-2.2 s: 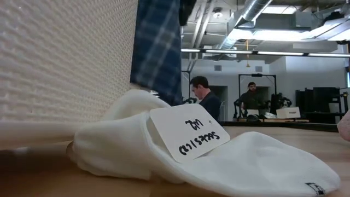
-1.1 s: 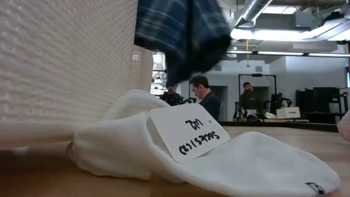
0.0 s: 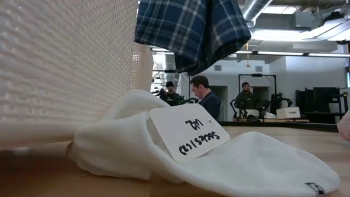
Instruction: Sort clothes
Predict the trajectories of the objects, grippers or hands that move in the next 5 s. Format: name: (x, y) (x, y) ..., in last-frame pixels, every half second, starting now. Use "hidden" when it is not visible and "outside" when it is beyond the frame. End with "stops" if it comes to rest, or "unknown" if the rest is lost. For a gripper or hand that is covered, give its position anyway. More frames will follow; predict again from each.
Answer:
blue plaid shorts: (189, 28) (178, 30) (162, 27) (153, 28) (146, 35) (142, 39) (140, 41) (149, 42) (161, 19) (180, 5) (182, 2)

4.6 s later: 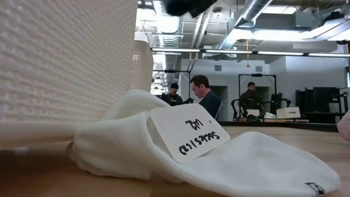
blue plaid shorts: (185, 3) (181, 1) hidden hidden hidden (152, 2) (142, 10) (138, 11) (138, 31) hidden hidden

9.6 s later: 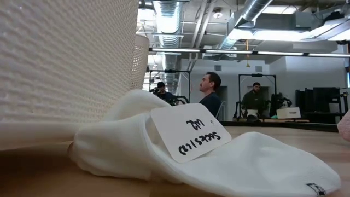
plain white garment: hidden hidden hidden (297, 8) (171, 26) (237, 11) (183, 16) (193, 15) (197, 10) hidden hidden

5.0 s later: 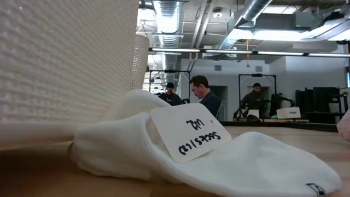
white socks with tag: (191, 149) (192, 149) (192, 149) (192, 149) (197, 150) (201, 151) (205, 152) (205, 152) (204, 152) (199, 150) (194, 148)
white woven basket: (65, 72) (66, 73) (66, 75) (67, 77) (68, 78) (70, 79) stops

